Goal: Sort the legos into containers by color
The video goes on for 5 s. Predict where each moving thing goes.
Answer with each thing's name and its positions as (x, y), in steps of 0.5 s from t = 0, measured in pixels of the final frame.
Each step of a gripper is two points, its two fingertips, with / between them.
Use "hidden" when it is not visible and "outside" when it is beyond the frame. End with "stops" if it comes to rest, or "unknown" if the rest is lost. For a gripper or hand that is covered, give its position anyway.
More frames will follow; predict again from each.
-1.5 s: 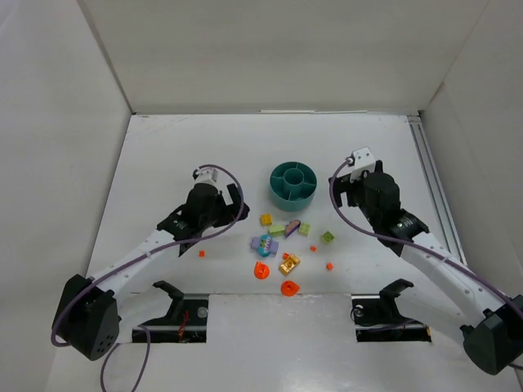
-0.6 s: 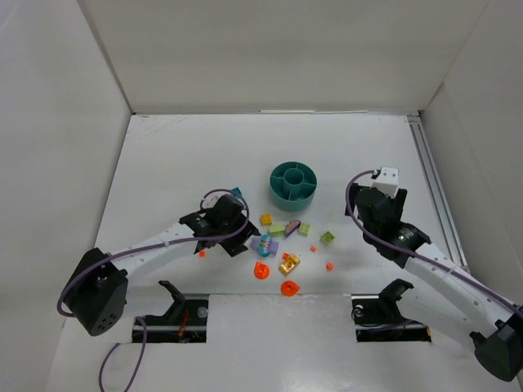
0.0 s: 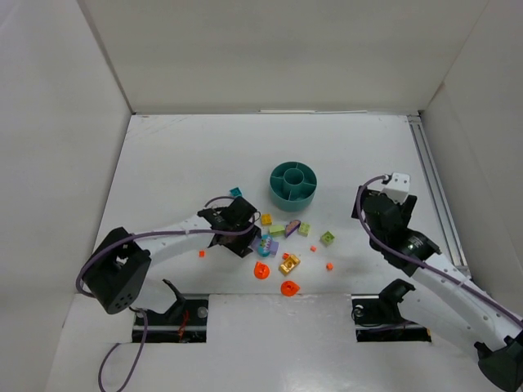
teal oval lego piece: (265, 245) (269, 244) (273, 242) (280, 228) (270, 201) (269, 199) (266, 199) (264, 198) (260, 198) (257, 195) (252, 190)
light purple lego brick: (273, 247) (276, 247) (279, 247) (284, 233) (275, 208) (276, 205) (274, 205) (273, 202) (270, 201) (278, 198) (296, 191)
light purple lego brick: (257, 243) (262, 241) (268, 238) hidden hidden (260, 191) (257, 191) (255, 190) (250, 192) (246, 189) (241, 183)
robot's left gripper: (252, 248)/(259, 238) (255, 244)/(260, 235) (261, 241)/(267, 234) (268, 219)/(275, 213) (252, 192)/(260, 189) (254, 194)/(261, 192) (251, 192)/(257, 191) (250, 192)/(255, 190) (244, 194)/(249, 192) (234, 194)/(239, 190) (236, 187)/(243, 184)
robot's right gripper: (364, 200)/(395, 205) (365, 200)/(396, 206) (365, 200)/(396, 206) (332, 201)/(360, 189) (297, 221)/(309, 190) (277, 221)/(281, 190) (271, 214)/(277, 190) (265, 209)/(269, 191) (262, 207)/(264, 197) (273, 217)/(274, 207) (289, 196)/(294, 187)

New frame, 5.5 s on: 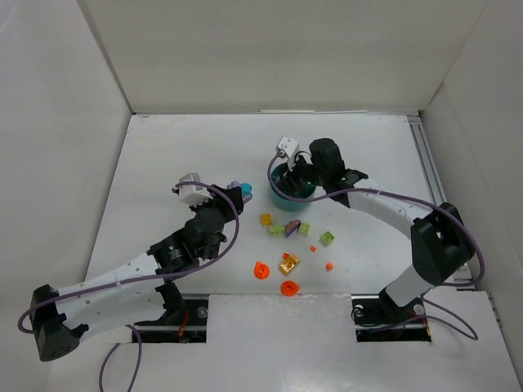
teal oval lego piece: (244, 193) (244, 194) (249, 193) (253, 192) (259, 193) (256, 193) (255, 193) (263, 207) (313, 187) (354, 182) (358, 182)
light purple lego brick: (235, 187) (235, 188) (238, 186) (243, 185) (249, 185) (246, 186) (242, 185) (239, 179) (257, 151) (277, 186) (279, 191)
robot's left gripper: (229, 191)/(237, 187) (230, 192)/(237, 189) (229, 193)/(237, 190) (239, 187)/(246, 185) (244, 190)/(250, 188) (241, 189)/(246, 187) (238, 188)/(243, 186) (231, 187)/(237, 184) (255, 149)/(262, 146) (276, 178)/(284, 177) (276, 180)/(284, 180)
robot's right gripper: (275, 183)/(280, 175) (275, 183)/(280, 174) (271, 188)/(279, 172) (270, 219)/(271, 188) (254, 208)/(260, 182) (244, 209)/(248, 188) (243, 200)/(245, 190) (254, 222)/(255, 213) (312, 190)/(318, 182) (354, 183)/(362, 177) (353, 185)/(362, 180)

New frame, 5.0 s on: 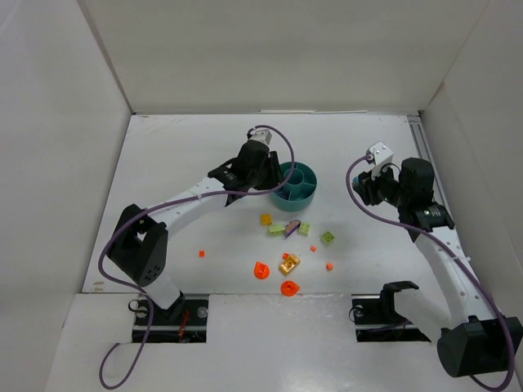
teal round divided container: (293, 185) (293, 185) (293, 185) (293, 185) (293, 185) (293, 185) (292, 186) (285, 187) stops
teal oval lego piece: (358, 182) (357, 182) (341, 184) (308, 188) (305, 187) (302, 186) (301, 187) (297, 190) hidden (292, 191) (294, 189)
robot's left gripper: (276, 181)/(283, 180) (274, 181)/(287, 180) (260, 182)/(287, 181) (237, 188)/(264, 184) stops
robot's right gripper: (354, 185)/(362, 179) (354, 185)/(362, 179) (333, 191)/(339, 183) (304, 191)/(309, 183) (300, 189)/(305, 181) (299, 190)/(306, 180) (300, 189)/(305, 180) (292, 190)/(295, 180) (290, 198)/(297, 181) (295, 194)/(300, 184) (297, 189)/(302, 180)

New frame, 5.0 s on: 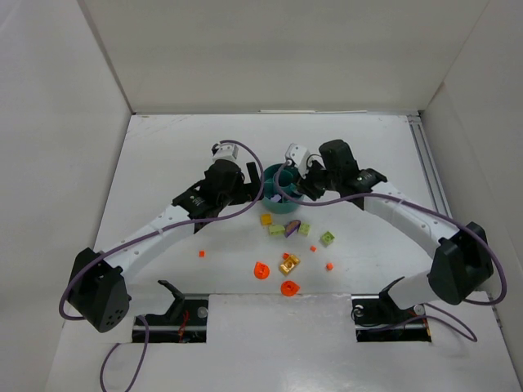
robot's left gripper: (234, 191)/(263, 188) (234, 192)/(263, 190) (235, 193)/(263, 191) (236, 192)/(263, 190) (242, 193)/(269, 191) (246, 193)/(261, 190) (254, 187)/(263, 185) (258, 187)/(263, 186) (257, 187)/(264, 185) (257, 185)/(265, 183) (249, 179)/(273, 176)
robot's right gripper: (297, 189)/(302, 180) (297, 195)/(299, 185) (295, 189)/(296, 179) (294, 191)/(297, 182) (288, 190)/(296, 185) (289, 189)/(297, 184) (289, 190)/(296, 183) (288, 191)/(291, 181) (290, 189)/(292, 179) (292, 188)/(295, 172) (302, 185)/(314, 159)

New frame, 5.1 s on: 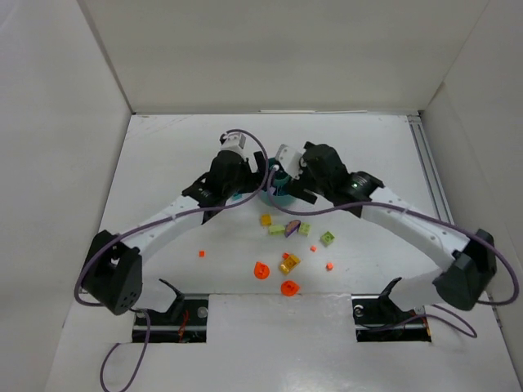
purple curved lego piece: (293, 228) (293, 228) (293, 228) (293, 228) hidden hidden hidden (287, 196) (261, 174) hidden hidden
robot's left gripper: (248, 179)/(274, 176) (230, 215)/(258, 210) (226, 212)/(252, 204) (284, 221)/(302, 234) (289, 220)/(300, 229) (288, 221)/(296, 227) (293, 225)/(297, 229) (282, 194)/(287, 197) (255, 171)/(262, 171) (254, 172)/(260, 171) (255, 173)/(265, 171)
robot's right gripper: (305, 185)/(319, 158) (338, 186)/(365, 171) (347, 187)/(373, 176) (345, 192)/(370, 180) (347, 192)/(372, 180) stops

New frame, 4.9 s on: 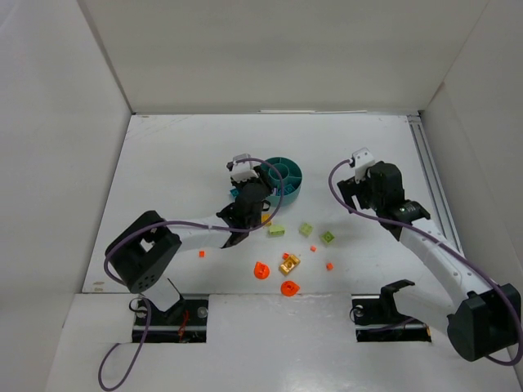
robot's left gripper: (255, 173)/(264, 170) (238, 171)/(265, 161) (214, 181)/(237, 170) (225, 188)/(241, 181) (232, 191)/(239, 188) (229, 191)/(236, 188) (273, 175)/(281, 175) (284, 176)/(293, 177) (285, 172)/(294, 172) (280, 171)/(297, 173) (242, 170)/(272, 166)
robot's right gripper: (348, 195)/(373, 183) (348, 196)/(373, 183) (354, 192)/(381, 182) (358, 193)/(386, 183) (361, 193)/(389, 184) (362, 192)/(390, 184) (361, 193)/(389, 184) (360, 193)/(389, 184) (360, 193)/(388, 184) (360, 193)/(388, 184) (336, 200)/(359, 184)

